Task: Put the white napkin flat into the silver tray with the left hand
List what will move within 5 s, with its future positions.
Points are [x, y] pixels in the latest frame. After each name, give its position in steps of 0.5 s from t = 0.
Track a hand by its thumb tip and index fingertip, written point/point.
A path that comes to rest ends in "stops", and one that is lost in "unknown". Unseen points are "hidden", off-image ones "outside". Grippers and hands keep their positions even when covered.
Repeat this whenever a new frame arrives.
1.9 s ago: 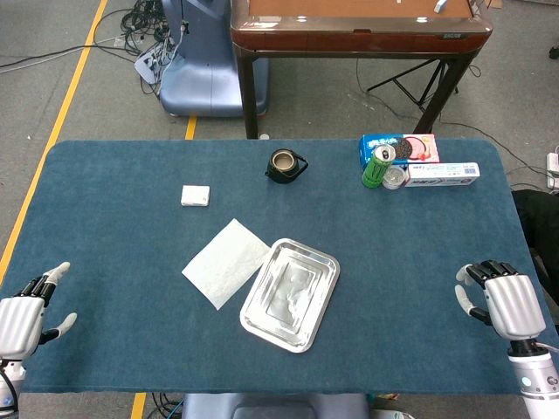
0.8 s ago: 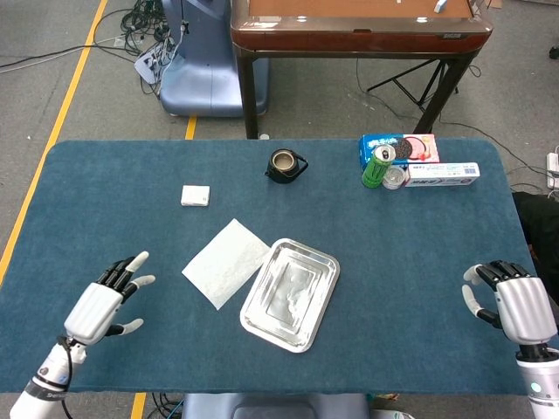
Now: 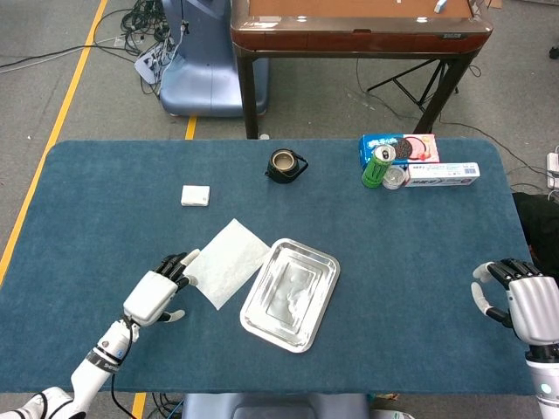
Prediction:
white napkin: [226, 264] [226, 264] [226, 264] [226, 264] [227, 263] [227, 263] [229, 260] [230, 258] [233, 257] [232, 250] [238, 260]
left robot hand: [183, 312]/[196, 283] [199, 308]/[211, 281] [200, 303]/[210, 280] [202, 298]/[209, 279] [201, 297]/[208, 279] [204, 296]/[211, 280] [210, 291]/[215, 282] [211, 287]/[214, 281] [217, 282]/[219, 279] [220, 268]/[222, 264] [233, 263]/[235, 260]

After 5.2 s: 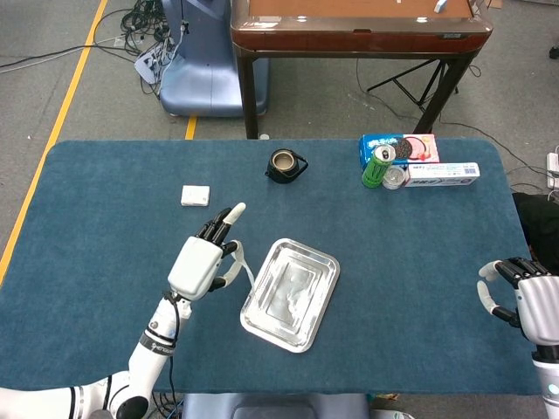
white napkin: [240, 266] [274, 287] [273, 293] [272, 299] [268, 306] [259, 312] [262, 310] [274, 304] [284, 298] [289, 298] [281, 294]
left robot hand: [240, 262]/[241, 259] [258, 269]/[259, 265] [243, 281]/[244, 279] [231, 304]/[233, 301] [230, 315]/[232, 312] [225, 324]/[229, 321] [230, 325]/[234, 323] [243, 322]/[246, 319] [251, 319]/[254, 317] stops
right robot hand: [480, 282]/[480, 274] [481, 282]/[482, 274] [486, 281]/[487, 273] [493, 281]/[495, 272] [495, 280]/[495, 272] [496, 280]/[498, 272] [502, 280]/[503, 271] [509, 278]/[510, 270] [520, 277]/[521, 268] [535, 277]/[536, 267] [537, 277]/[539, 267]

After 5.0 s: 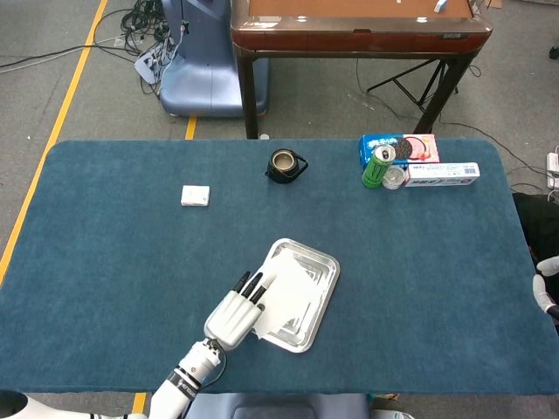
white napkin: [281, 294] [286, 301] [287, 288] [286, 283] [286, 283] [286, 283] [286, 283] [284, 286] [283, 289] [286, 293] [287, 293]
left robot hand: [254, 318]/[258, 315] [259, 324]/[262, 321] [264, 330]/[270, 311] [266, 327]/[272, 305] [256, 322]/[269, 300] [255, 321]/[269, 300] [256, 322]/[269, 304] [256, 324]/[268, 308] [257, 327]/[268, 312] [259, 331]/[273, 317] [265, 330]/[280, 314]
right robot hand: [537, 277]/[539, 267] [539, 277]/[541, 268] [543, 277]/[545, 268] [547, 277]/[548, 268] [545, 277]/[546, 268] [547, 278]/[549, 268] [550, 277]/[551, 268] [551, 277]/[552, 268] [553, 279]/[555, 270] [557, 283]/[557, 273] outside

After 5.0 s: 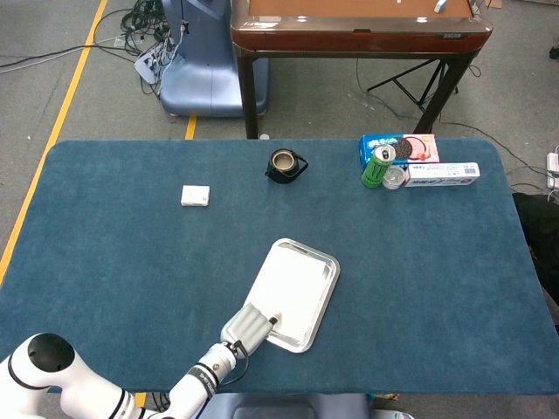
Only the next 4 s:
left robot hand: [265, 330]/[280, 314] [266, 329]/[283, 311] [259, 318]/[276, 298] [259, 317]/[275, 298] [261, 318]/[276, 299] [260, 317]/[276, 297] [237, 310]/[256, 283] [178, 294]/[201, 261] [129, 291]/[142, 263]
right robot hand: outside outside outside [557, 284]/[557, 273] [557, 284]/[557, 273] [557, 282]/[557, 273] [547, 281]/[549, 271] [521, 281]/[522, 272] [498, 282]/[500, 273]

